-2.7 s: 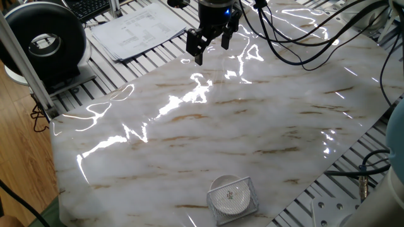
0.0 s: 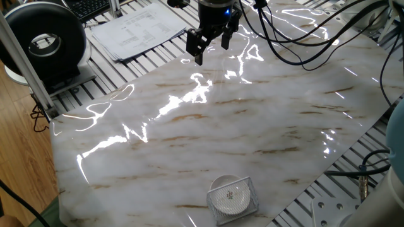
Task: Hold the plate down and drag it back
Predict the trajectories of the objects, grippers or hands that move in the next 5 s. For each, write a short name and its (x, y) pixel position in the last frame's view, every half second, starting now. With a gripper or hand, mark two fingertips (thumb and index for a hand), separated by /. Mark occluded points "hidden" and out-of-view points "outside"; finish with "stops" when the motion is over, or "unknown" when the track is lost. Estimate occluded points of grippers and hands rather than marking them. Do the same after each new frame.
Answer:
gripper: (199, 64)/(223, 50) (199, 64)/(223, 50) (199, 64)/(223, 50) (211, 60)/(211, 60) (210, 58)/(210, 57) (209, 58)/(209, 58) (208, 58)/(209, 58) (206, 61)/(207, 61) (205, 67)/(205, 66) stops

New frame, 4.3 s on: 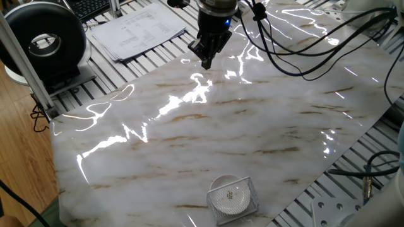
gripper: (204, 68)/(204, 68) (203, 68)/(204, 68) (199, 71)/(200, 71) (200, 73)/(201, 73) (207, 77)/(208, 77) (209, 90)/(209, 90) (207, 117)/(207, 117) (217, 125)/(218, 125) (221, 131)/(221, 130) (211, 150)/(212, 150) (209, 161)/(209, 161)

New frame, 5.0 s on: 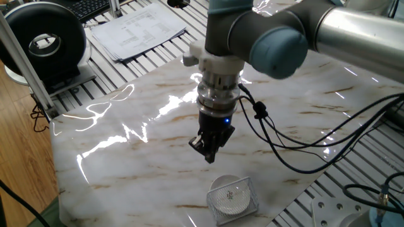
small white floral plate: (230, 195) (230, 195) (230, 195) (230, 195) (230, 195) (230, 195) (230, 195) (230, 195) (229, 193) (227, 189) (225, 185)
white wire mesh basket: (233, 201) (233, 201) (233, 201) (233, 201) (233, 201) (233, 201) (233, 201) (233, 201) (232, 202) (230, 205) (227, 208)
human hand: outside outside outside outside outside outside (92, 215)/(100, 210) (116, 216)/(124, 219) (154, 216)/(165, 219) (174, 211)/(202, 211) (193, 205)/(240, 204)
gripper: (209, 161)/(209, 161) (217, 163)/(217, 163) (224, 173)/(224, 172) (223, 179)/(224, 179) (226, 185)/(227, 185) (227, 187)/(228, 187) (229, 188)/(229, 188) (228, 188)/(229, 188) (226, 185)/(226, 184) (222, 179)/(223, 178) (220, 174)/(220, 174)

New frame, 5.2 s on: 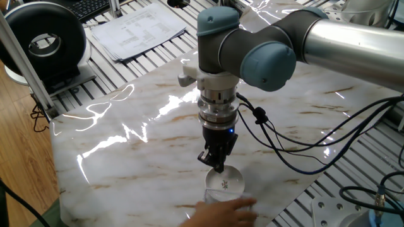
small white floral plate: (225, 183) (225, 183) (225, 183) (225, 183) (223, 178) (220, 174) (215, 172) (216, 170) (215, 165) (211, 165) (208, 166)
human hand: (201, 203)/(255, 201) (192, 200)/(236, 205) (167, 197)/(192, 204) (136, 194)/(143, 197) stops
gripper: (219, 171)/(220, 171) (218, 164)/(219, 164) (221, 170)/(222, 170) (221, 176)/(221, 175) (222, 175)/(223, 175) (227, 162)/(227, 162) (226, 160)/(227, 159) (220, 163)/(221, 163) (219, 161)/(220, 161) (223, 153)/(223, 153) (226, 147)/(227, 146)

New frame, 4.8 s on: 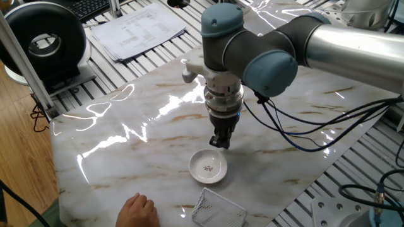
small white floral plate: (208, 166) (208, 166) (208, 166) (208, 166) (208, 166) (210, 161) (211, 154) (213, 145) (213, 133) (214, 118) (217, 112)
gripper: (225, 148)/(225, 147) (224, 150)/(225, 149) (209, 164)/(209, 164) (198, 175)/(198, 175) (194, 183)/(194, 183) (199, 182)/(200, 182) (208, 179)/(208, 179) (213, 173)/(213, 172) (214, 155)/(215, 155) (214, 138)/(214, 138) (218, 132)/(218, 132)

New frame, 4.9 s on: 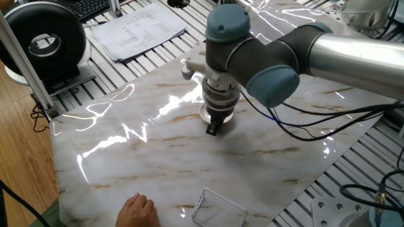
gripper: (217, 131)/(217, 131) (221, 135)/(222, 135) (221, 135)/(222, 135) (217, 133)/(217, 133) (220, 134)/(220, 133) (207, 135)/(207, 134) (212, 137)/(212, 136) (209, 136)/(209, 136) (201, 133)/(201, 133) (191, 127)/(191, 127) (194, 126)/(194, 125)

